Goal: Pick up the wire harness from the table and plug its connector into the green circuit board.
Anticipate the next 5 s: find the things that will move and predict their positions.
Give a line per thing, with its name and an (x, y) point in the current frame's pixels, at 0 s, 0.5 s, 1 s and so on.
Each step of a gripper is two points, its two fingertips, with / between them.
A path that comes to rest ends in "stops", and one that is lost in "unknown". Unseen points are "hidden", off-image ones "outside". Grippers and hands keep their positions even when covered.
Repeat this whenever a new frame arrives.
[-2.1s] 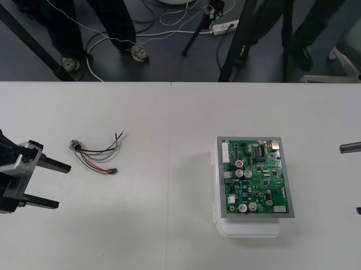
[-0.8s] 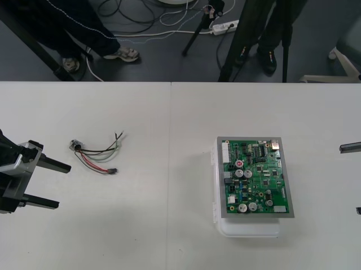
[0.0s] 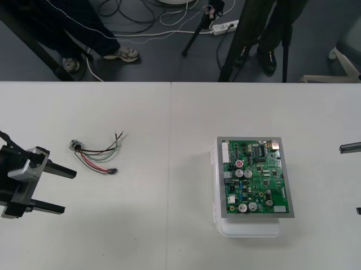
robot's left gripper: (59, 210)/(70, 180) (62, 204)/(71, 176) (58, 180)/(67, 154) (55, 164)/(67, 143) (48, 161)/(63, 143) (48, 152)/(63, 137) (61, 150)/(75, 136) (70, 152)/(84, 139) (69, 152)/(83, 139) (75, 150)/(82, 143) (77, 150)/(85, 142)
robot's right gripper: (354, 204)/(339, 151) (354, 204)/(339, 151) (346, 219)/(331, 167) (348, 217)/(333, 165) outside/(351, 145) outside/(360, 139) outside/(359, 136) outside/(358, 133) (351, 193)/(339, 139) (336, 186)/(326, 132) (324, 194)/(313, 140)

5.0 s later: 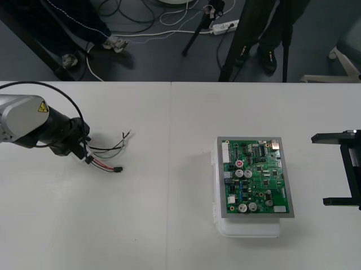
multicolored wire harness: (103, 152) (105, 143) (113, 139) (120, 148) (142, 148) (161, 158) (168, 176) (176, 194) (186, 208) (199, 219) (212, 230)
robot's left gripper: (77, 150)/(85, 142) (79, 142)/(86, 134) (88, 137)/(96, 128) (89, 154)/(96, 142) (115, 164)/(118, 149) (137, 183)/(140, 165) (142, 207)/(146, 188) (143, 236)/(147, 214) (158, 266)/(164, 243) outside outside
robot's right gripper: (324, 194)/(313, 140) (324, 194)/(314, 141) (325, 193)/(315, 140) (325, 193)/(315, 140) (325, 193)/(316, 140) (327, 192)/(317, 138) (328, 191)/(318, 137) (331, 189)/(321, 135) (334, 186)/(318, 130) (321, 188)/(295, 130) (309, 204)/(269, 142)

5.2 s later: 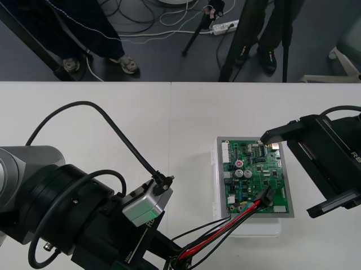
multicolored wire harness: (217, 235) (218, 234) (219, 233) (219, 232) (221, 232) (229, 225) (240, 217) (250, 209) (282, 193) (275, 167) (266, 146)
robot's left gripper: outside outside outside outside outside outside/(186, 269) outside/(191, 244) outside/(187, 216) (179, 223)/(177, 177) (175, 184)/(173, 151) (173, 159)/(175, 123)
robot's right gripper: (310, 204)/(267, 141) (307, 225)/(253, 157) (298, 230)/(244, 161) (291, 223)/(251, 175) (273, 202)/(267, 194) (274, 203)/(267, 195) (278, 200)/(271, 193) (304, 196)/(298, 189) (336, 184)/(331, 177) (322, 156)/(320, 150) (297, 130)/(297, 124)

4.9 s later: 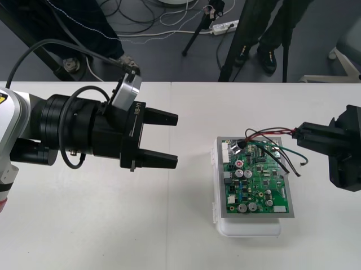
multicolored wire harness: (270, 146) (252, 145) (237, 170) (235, 165) (234, 156) (232, 153) (232, 153) stops
robot's left gripper: (173, 163)/(175, 126) (181, 158)/(186, 114) (201, 160)/(209, 111) (210, 176)/(222, 126) (220, 182)/(229, 129) (230, 175)/(235, 122) (233, 174)/(236, 121) (235, 162)/(237, 134) (235, 160)/(237, 136) (235, 156)/(237, 136) (236, 145)/(236, 145)
robot's right gripper: (299, 133)/(299, 128) (280, 132)/(280, 126) (259, 160)/(258, 154) (258, 159)/(257, 152) (256, 147)/(255, 140) (254, 143)/(253, 137) (253, 142)/(252, 136) stops

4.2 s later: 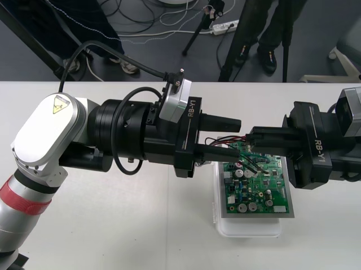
multicolored wire harness: (230, 150) (230, 151) (230, 151) (229, 150) (223, 150) (208, 154) (191, 160) (173, 165) (162, 173) (165, 180) (180, 184)
robot's left gripper: (235, 158)/(237, 135) (236, 146)/(236, 144) (236, 145)/(236, 144) (236, 144)/(236, 143) (235, 144)/(235, 143) (216, 144)/(216, 143) (188, 147)/(188, 146) (168, 159)/(168, 158) (157, 169)/(157, 168) (162, 182)/(163, 181) (176, 180)/(176, 179)
robot's right gripper: (251, 140)/(251, 134) (251, 140)/(251, 134) (251, 139)/(251, 133) (254, 150)/(252, 121) (262, 175)/(256, 129) (280, 201)/(271, 157) (319, 213)/(308, 172) (335, 208)/(327, 168) (316, 192)/(311, 155) (299, 189)/(294, 154) (295, 188)/(289, 153)

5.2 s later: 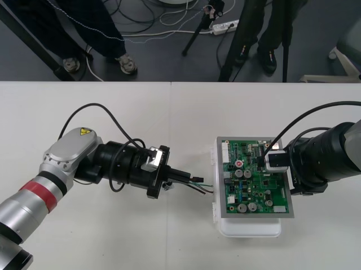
multicolored wire harness: (187, 184) (193, 184) (199, 183) stops
robot's left gripper: (186, 183)/(186, 182) (200, 181)/(200, 180) (205, 180)/(206, 179) (206, 183)/(206, 182) stops

